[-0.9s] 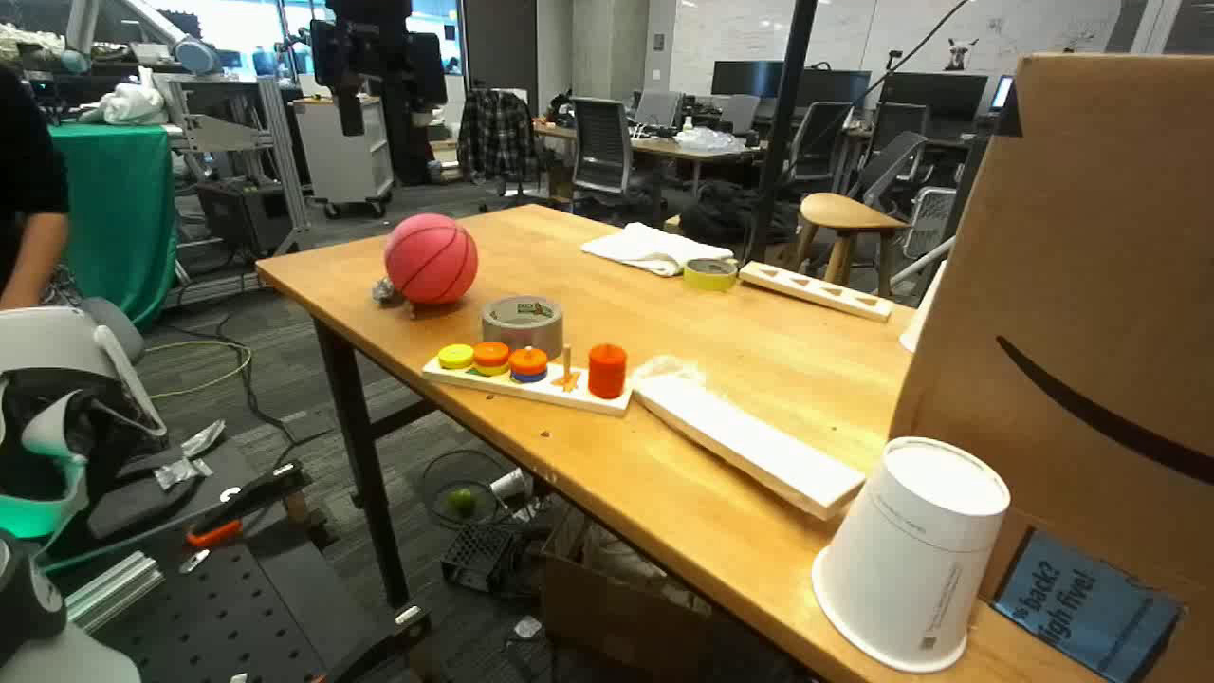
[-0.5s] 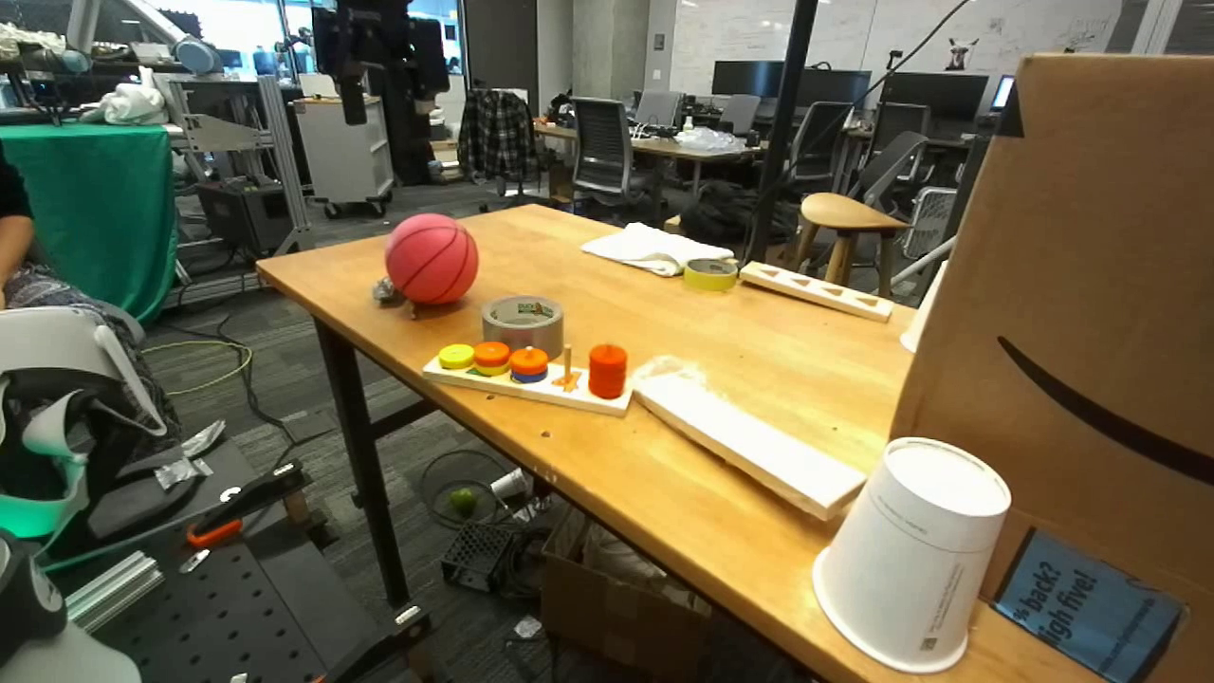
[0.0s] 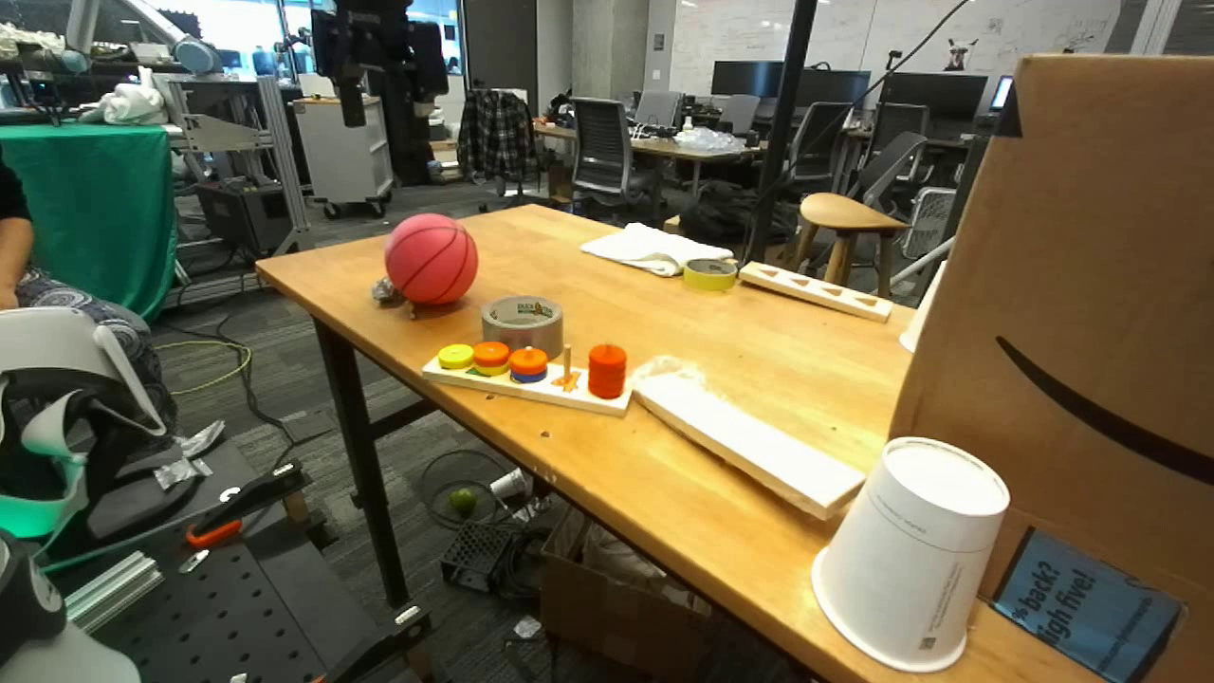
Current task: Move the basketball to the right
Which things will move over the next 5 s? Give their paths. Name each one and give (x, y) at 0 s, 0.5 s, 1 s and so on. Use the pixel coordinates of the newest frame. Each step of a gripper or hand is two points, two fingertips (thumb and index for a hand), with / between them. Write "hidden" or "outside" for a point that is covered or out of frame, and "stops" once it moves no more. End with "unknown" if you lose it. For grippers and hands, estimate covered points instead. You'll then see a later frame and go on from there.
pink basketball: (431, 260) (431, 260) (431, 260) (431, 260) (443, 263) (463, 262) (470, 260) (461, 259) (453, 258) (430, 259) (434, 260)
human hand: (15, 305)/(6, 313) (35, 302)/(22, 309) (80, 279)/(68, 294) (85, 279)/(74, 292) (85, 282)/(74, 295) (85, 283)/(74, 297) (84, 283)/(72, 298) stops
gripper: (420, 140)/(359, 127) (386, 131)/(322, 123) (352, 147)/(284, 146) (388, 192)/(324, 186) (421, 228)/(360, 215) (505, 192)/(445, 183) (523, 198)/(460, 190) (472, 167)/(402, 170) (411, 161)/(339, 159) (358, 178)/(284, 167) (337, 220)/(262, 202)

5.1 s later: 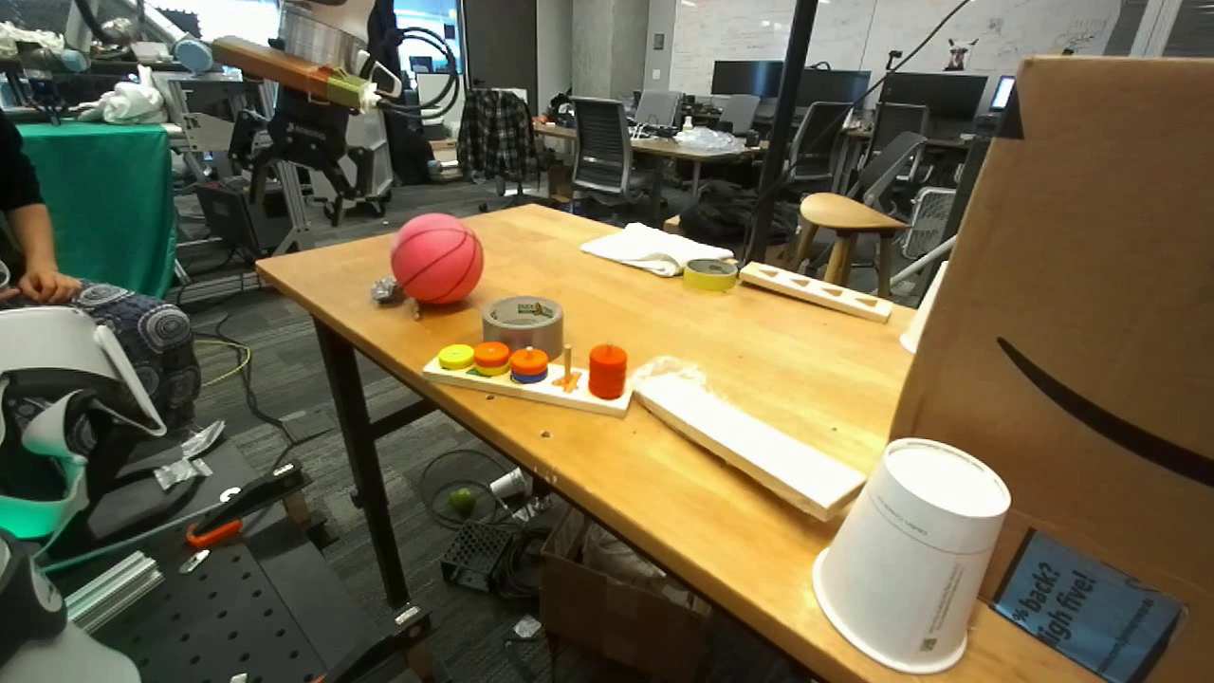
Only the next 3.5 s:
pink basketball: (436, 260) (436, 260) (454, 261) (472, 261) (519, 263) (618, 277) (724, 309) (816, 346)
human hand: (80, 285)/(64, 300) (80, 285)/(66, 300) (86, 279)/(74, 293) (93, 273)/(82, 287) stops
gripper: (335, 224)/(260, 205) (331, 240)/(257, 216) (345, 245)/(271, 221) (393, 247)/(323, 227) (536, 208)/(469, 209) (607, 163)/(541, 173) (508, 201)/(444, 200) (485, 220)/(421, 213)

